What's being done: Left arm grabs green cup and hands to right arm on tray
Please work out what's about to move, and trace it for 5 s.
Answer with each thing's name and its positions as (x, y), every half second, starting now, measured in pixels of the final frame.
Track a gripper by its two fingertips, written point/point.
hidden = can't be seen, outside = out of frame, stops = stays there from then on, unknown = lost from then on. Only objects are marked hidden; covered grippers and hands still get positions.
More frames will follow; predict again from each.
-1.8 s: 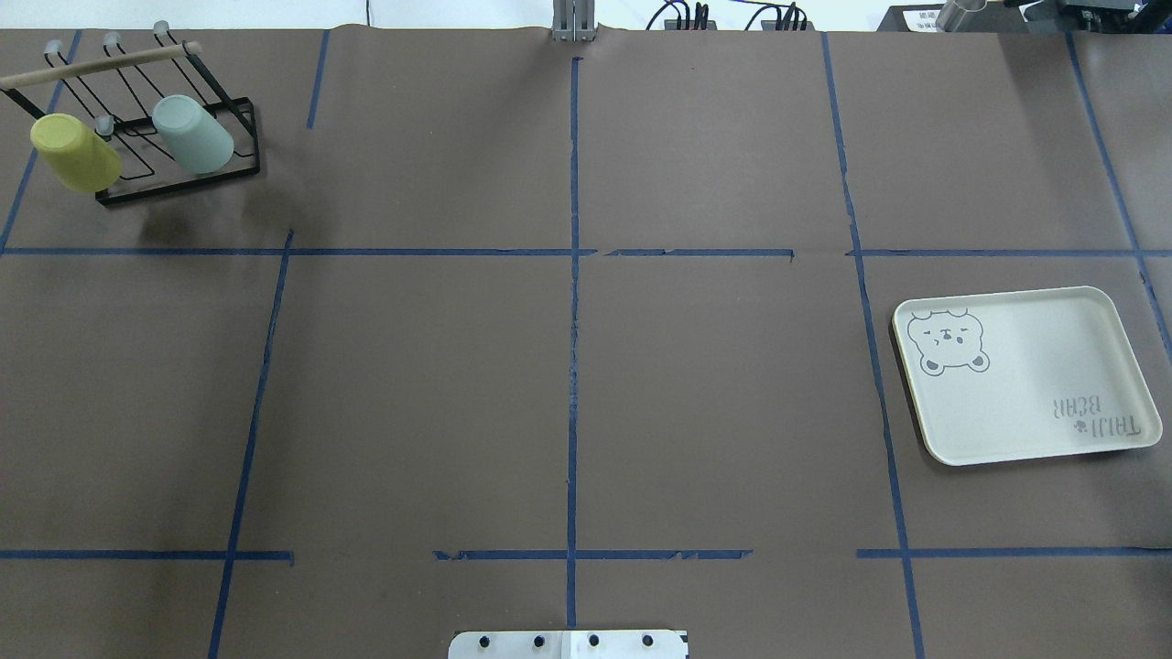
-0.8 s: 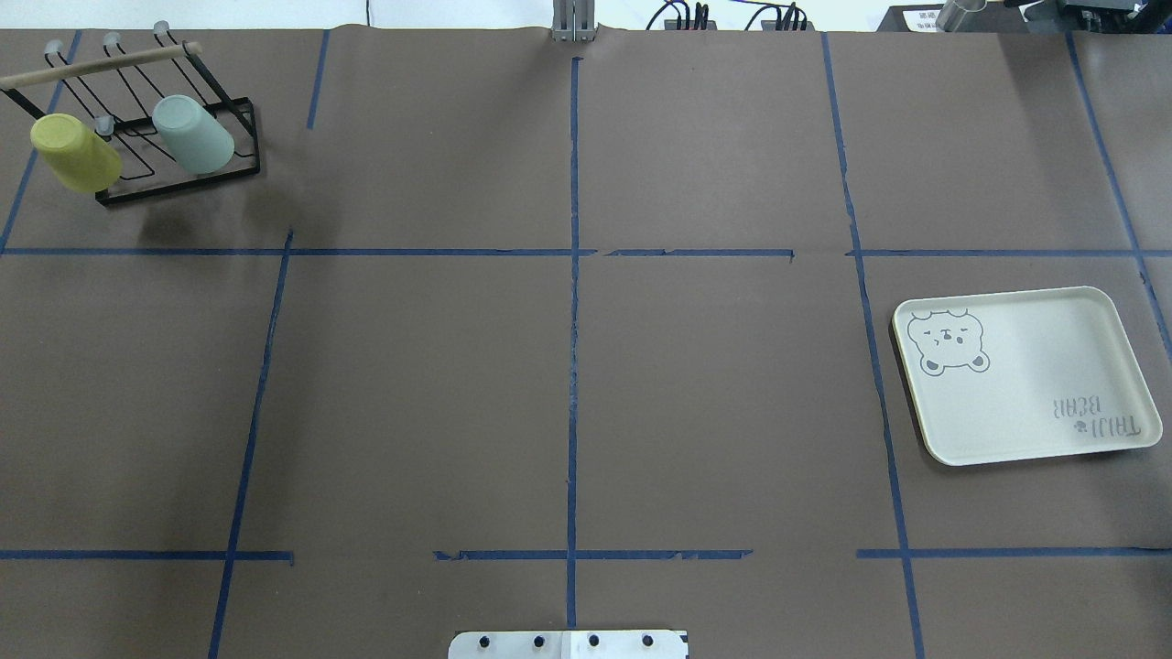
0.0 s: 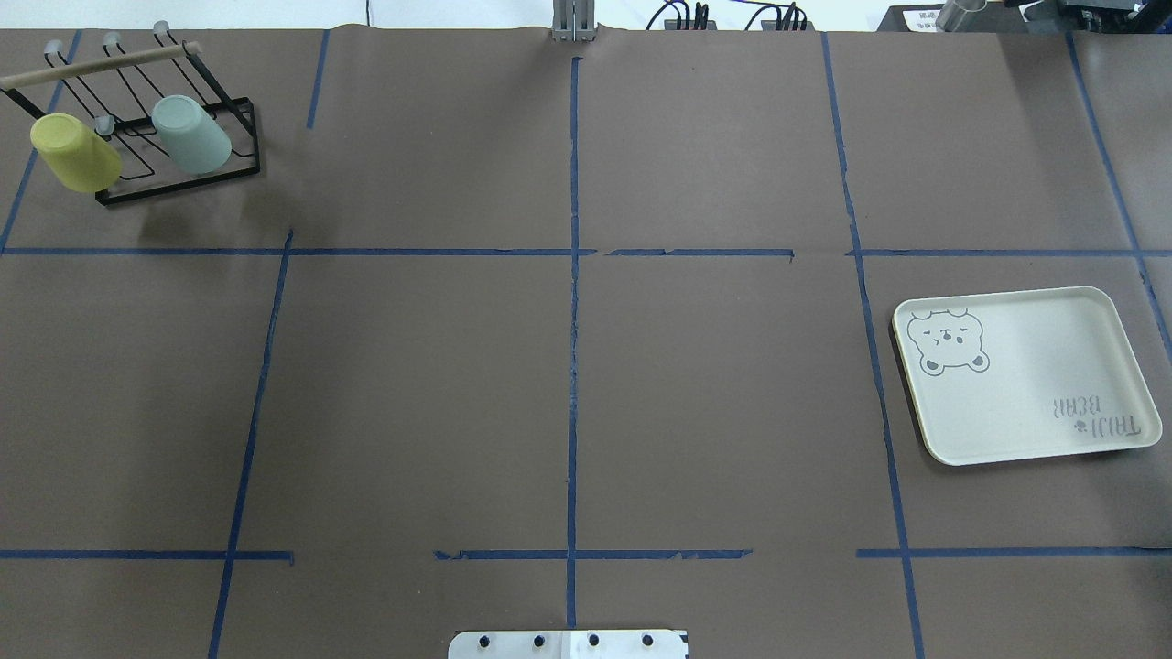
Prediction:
robot's left gripper: outside outside/(10, 162) (71, 131)/(146, 127) (116, 121)/(191, 117) (130, 105)/(207, 103) (141, 103)/(215, 102) (149, 115)/(222, 115) (153, 128)/(225, 128) stops

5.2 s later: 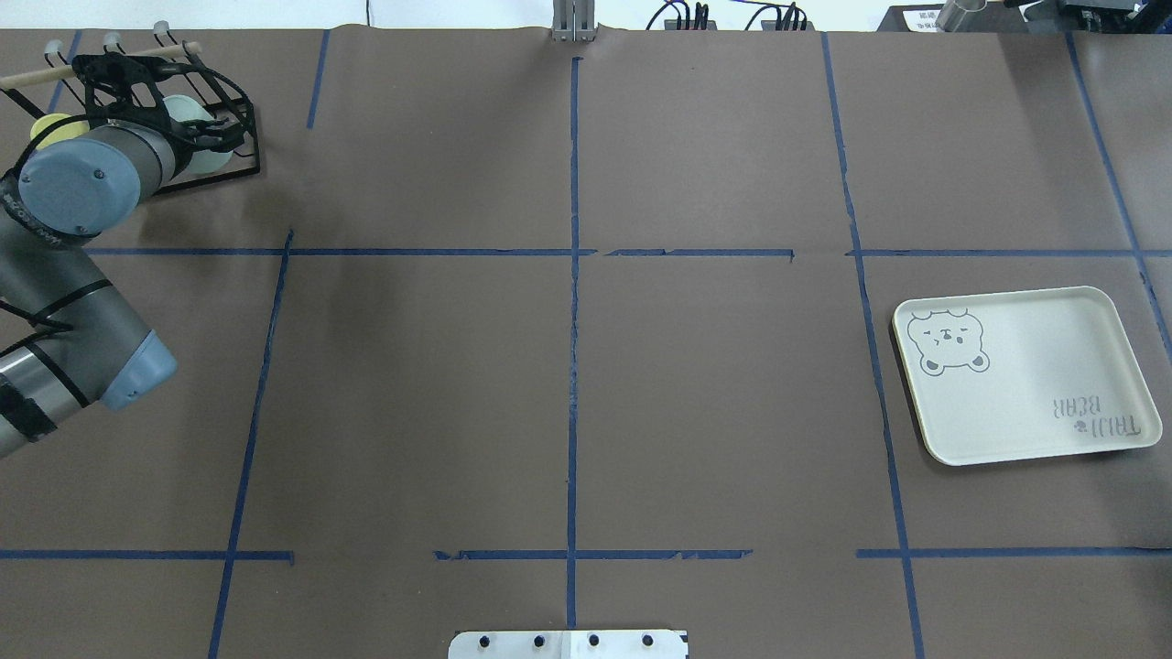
pale green cup: (192, 134) (192, 134) (192, 134) (188, 130) (175, 106) (158, 85) (154, 84) (261, 135) (388, 179) (459, 208) (528, 263)
robot's left gripper: (159, 126)/(230, 127) (156, 123)/(227, 124) (158, 121)/(223, 122) (164, 116)/(215, 116) (154, 90)/(206, 90) (125, 66)/(181, 68) (123, 68)/(179, 66) (231, 122)/(277, 107) (363, 176)/(395, 144) (457, 221)/(480, 180) (510, 269)/(529, 229)
robot's right gripper: outside outside outside outside outside outside outside outside (1093, 276)/(1144, 286) (1007, 245)/(1037, 268) (921, 240)/(927, 278)

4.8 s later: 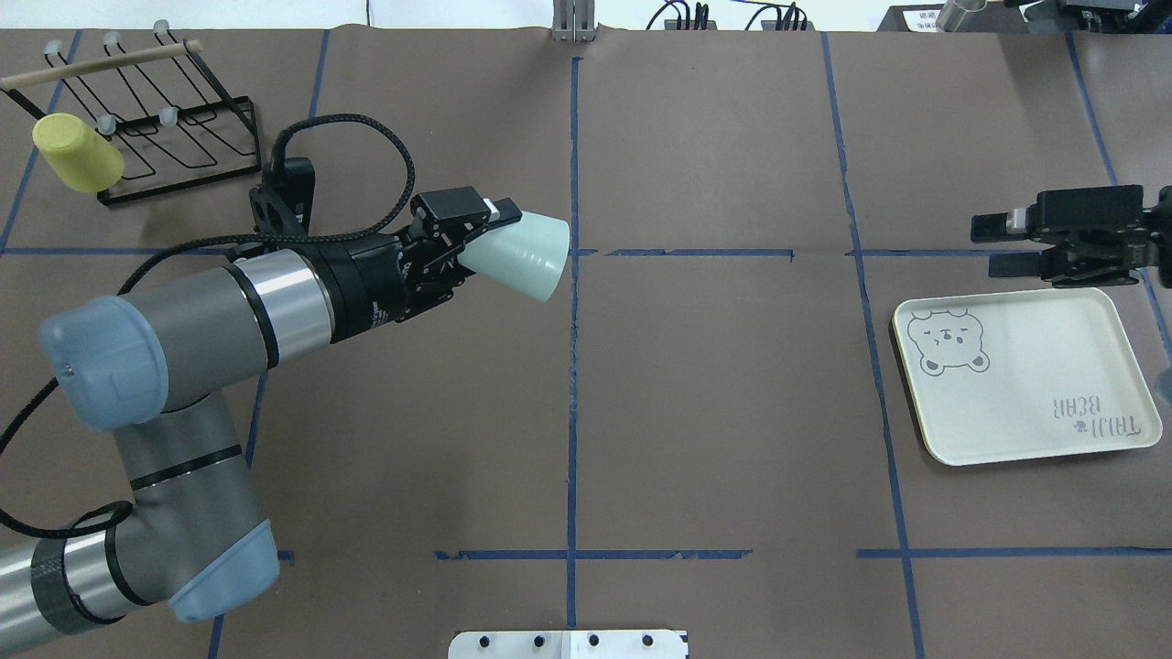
pale green cup: (516, 253) (540, 276) (549, 297) (544, 312) (550, 325) (561, 348) (573, 359) (580, 361) stops
robot's left gripper: (494, 253)/(514, 212) (521, 278)/(536, 235) (535, 298)/(540, 254) (534, 310)/(535, 269) (540, 325)/(542, 285) (551, 344)/(553, 304) (563, 358)/(565, 317) (573, 358)/(575, 315) stops
robot's right gripper: (966, 233)/(982, 266) (868, 269)/(862, 307) (797, 300)/(785, 339) (726, 312)/(715, 358) (646, 314)/(645, 363) (618, 302)/(621, 353) (611, 298)/(614, 350) (607, 298)/(610, 350) (601, 302)/(604, 348) (593, 312)/(596, 338) (591, 318)/(594, 340)

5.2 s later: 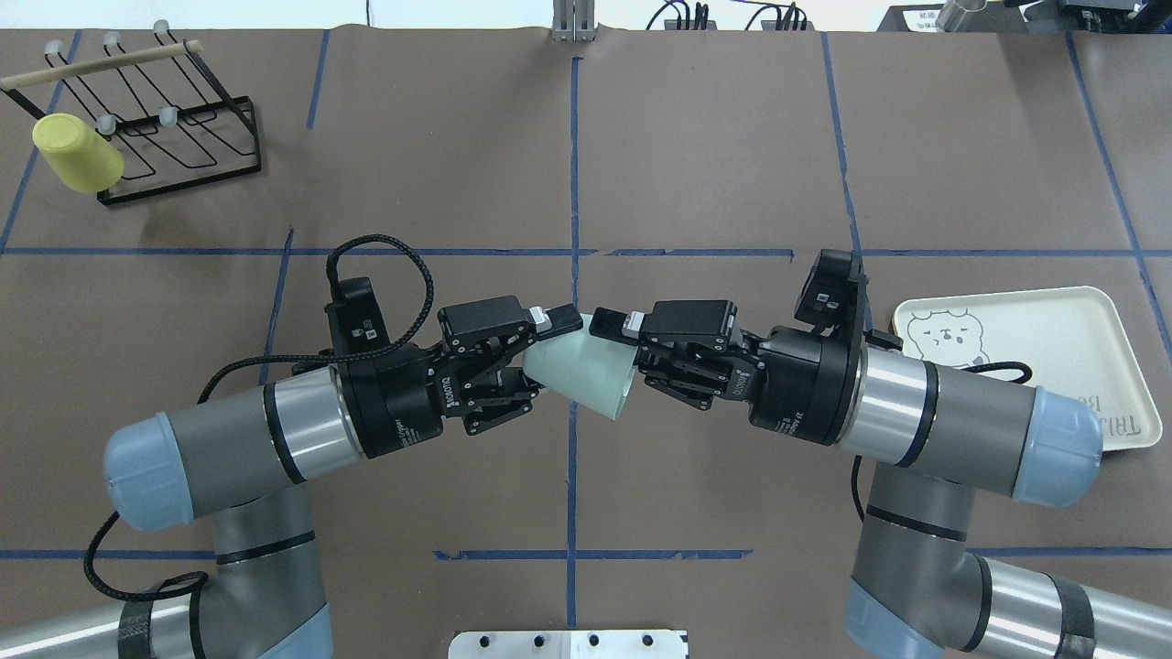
pale green cup: (586, 362) (584, 362) (586, 357) (587, 356) (613, 336) (686, 279) (795, 241) (947, 222) (1066, 244) (1121, 277) (1144, 306)
robot's left gripper: (576, 359)/(578, 317) (574, 355)/(576, 310) (560, 348)/(562, 287) (546, 320)/(551, 260) (504, 253)/(513, 191) (416, 210)/(454, 161) (216, 151)/(269, 118) (47, 182)/(107, 176) outside outside outside
robot's right gripper: (590, 322)/(593, 339) (590, 333)/(591, 338) (592, 335)/(592, 337) (589, 333)/(589, 335) (600, 319)/(600, 322) (664, 256)/(665, 258) (766, 216)/(769, 217) (908, 211)/(912, 212) (1033, 239)/(1036, 238) (1093, 271)/(1096, 271) (1121, 302)/(1124, 301)

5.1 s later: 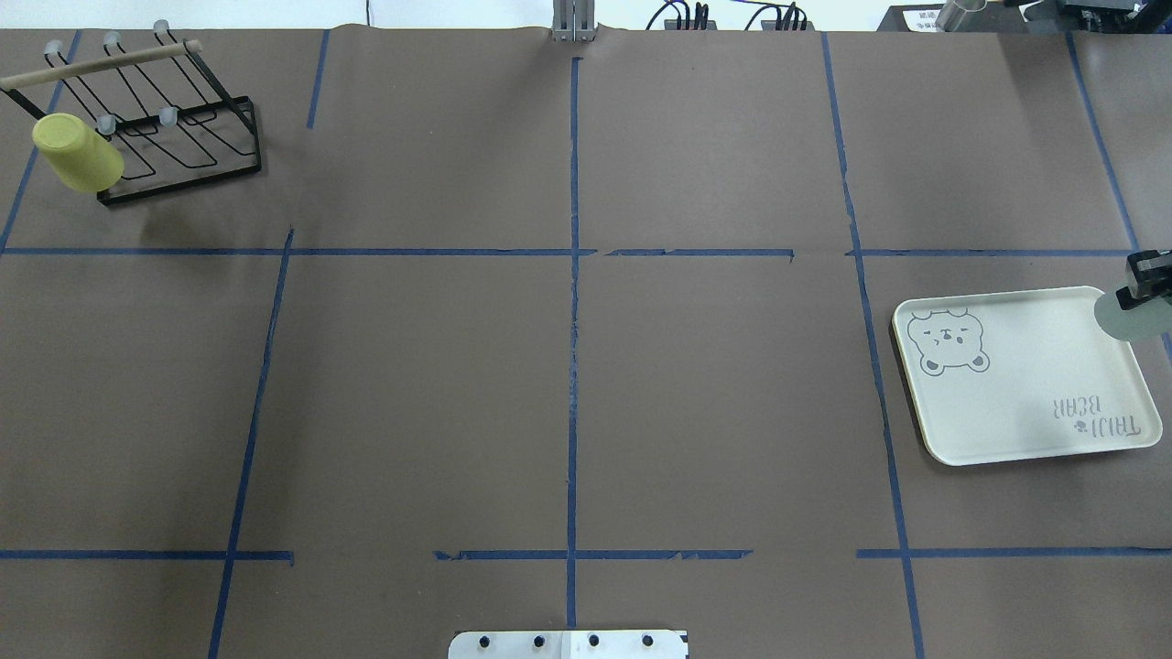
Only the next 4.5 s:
pale green cup: (1146, 309) (1100, 325) (1062, 354) (1049, 355) (1042, 351) stops
robot's right gripper: (1119, 302)/(1122, 301) (1063, 318)/(1066, 318) (1027, 349)/(1030, 349) (1013, 352)/(1016, 352) (994, 350)/(1028, 349) (1024, 324)/(1096, 318) outside outside stops

